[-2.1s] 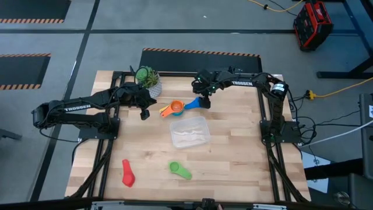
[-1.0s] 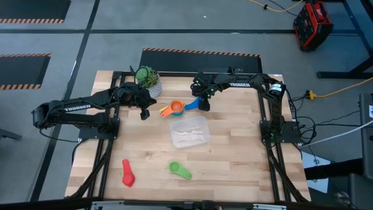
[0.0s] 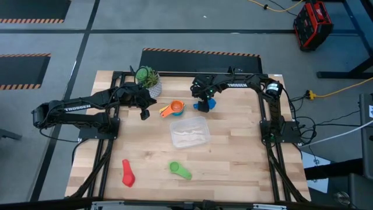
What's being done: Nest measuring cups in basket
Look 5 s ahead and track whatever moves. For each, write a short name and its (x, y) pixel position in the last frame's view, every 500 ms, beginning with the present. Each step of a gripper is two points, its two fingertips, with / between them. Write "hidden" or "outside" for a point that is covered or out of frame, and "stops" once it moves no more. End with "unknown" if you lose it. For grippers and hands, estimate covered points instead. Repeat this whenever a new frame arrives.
blue measuring cup: (206, 104) (206, 104) (206, 104) (206, 104) (206, 104) (206, 104) (206, 104) (206, 104) (206, 104) (202, 96) (195, 90)
robot's right gripper: (199, 106)/(200, 98) (198, 108)/(198, 101) (198, 108)/(198, 101) (197, 107)/(198, 100) (197, 108)/(198, 98) (203, 109)/(205, 99) (208, 108)/(211, 98) (209, 109)/(212, 99) (208, 107)/(211, 99) (205, 101)/(207, 92) (196, 92)/(198, 85)

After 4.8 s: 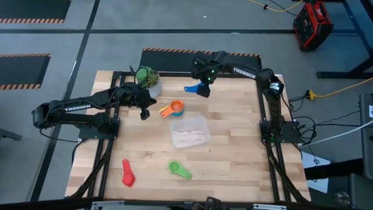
blue measuring cup: (197, 89) (192, 92) (192, 100) (192, 110) (193, 114) stops
robot's left gripper: (157, 101)/(157, 102) (158, 100)/(158, 101) (164, 88)/(165, 89) (167, 93)/(167, 95) (178, 106)/(177, 111) (181, 107)/(180, 111) stops
robot's right gripper: (200, 92)/(203, 84) (194, 94)/(195, 90) (194, 102)/(194, 98) (194, 113)/(194, 109) (195, 116)/(195, 114) stops

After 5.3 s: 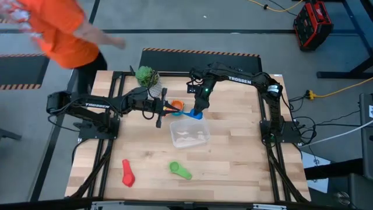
blue measuring cup: (192, 114) (192, 110) (192, 107) (192, 106) (192, 103) (188, 100) (178, 90) (171, 96) (174, 102) (176, 104) (178, 105)
robot's left gripper: (180, 110)/(180, 110) (180, 109)/(180, 109) (180, 107)/(180, 108) (180, 107)/(180, 108) (180, 108)/(180, 108) (181, 105)/(181, 105) (170, 94)/(170, 94) (165, 98)/(165, 98) (170, 104)/(170, 104) (170, 106)/(170, 106) (172, 108)/(172, 108)
robot's right gripper: (194, 116)/(194, 111) (194, 108)/(194, 105) (190, 106)/(190, 104) (189, 106)/(189, 103) (184, 101)/(183, 97) (189, 85)/(188, 79) (193, 73)/(193, 65) (192, 75)/(191, 67) (190, 79)/(189, 70) stops

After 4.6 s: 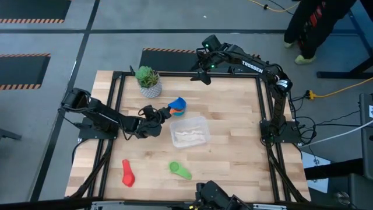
robot's left gripper: (171, 107)/(171, 107) (172, 109)/(172, 108) (173, 112)/(175, 111) (175, 117)/(177, 116) (174, 121)/(176, 120) (172, 117)/(174, 117) (159, 126)/(161, 125) (141, 138)/(144, 139) (129, 144)/(131, 146) (125, 151)/(126, 154) (125, 156)/(126, 159)
robot's right gripper: (191, 80)/(190, 71) (191, 80)/(190, 71) (191, 80)/(190, 71) (191, 80)/(190, 71) (192, 81)/(191, 73) (194, 86)/(192, 77) (198, 92)/(195, 84) (197, 95)/(194, 86) stops

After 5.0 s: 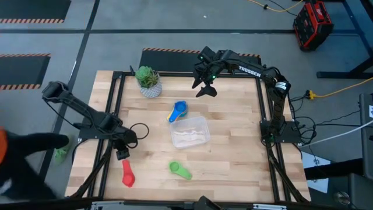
red measuring cup: (128, 174) (128, 174) (128, 174) (128, 174) (128, 174) (130, 177) (134, 178) (146, 175) (161, 154) (177, 128) (181, 113)
robot's left gripper: (125, 156)/(126, 159) (124, 157)/(125, 160) (125, 160)/(125, 163) (125, 162)/(126, 165) (125, 162)/(126, 164) (126, 164)/(126, 164) (130, 167)/(130, 167) (140, 166)/(140, 166) (152, 161)/(152, 161) (170, 132)/(170, 132) (171, 103)/(171, 103)
robot's right gripper: (196, 97)/(193, 89) (196, 97)/(193, 89) (196, 97)/(193, 89) (196, 97)/(193, 89) (196, 97)/(193, 89) (196, 97)/(193, 89) (197, 96)/(193, 88) (199, 90)/(196, 82) (200, 87)/(197, 79) (200, 87)/(198, 78) (203, 82)/(201, 74)

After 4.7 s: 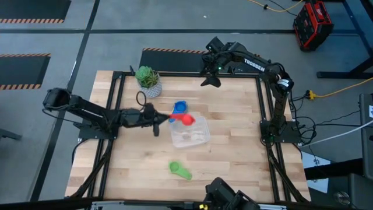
red measuring cup: (183, 118) (180, 109) (177, 99) (178, 101) (178, 103) (179, 105) stops
robot's left gripper: (171, 116)/(171, 116) (169, 96)/(169, 96) (167, 97)/(167, 98) (169, 102)/(169, 102) (169, 104)/(170, 105) (171, 108)/(171, 109) (172, 111)/(172, 112) (171, 107)/(171, 108) (169, 103)/(169, 103) (169, 107)/(169, 108) (168, 111)/(169, 111)
robot's right gripper: (201, 86)/(199, 77) (203, 81)/(202, 73) (203, 82)/(202, 74) (201, 82)/(199, 74) (200, 83)/(198, 76) (200, 85)/(198, 77) (200, 85)/(198, 77) (199, 86)/(197, 78) (194, 101)/(189, 93) (192, 108)/(188, 98) (191, 109)/(188, 99)

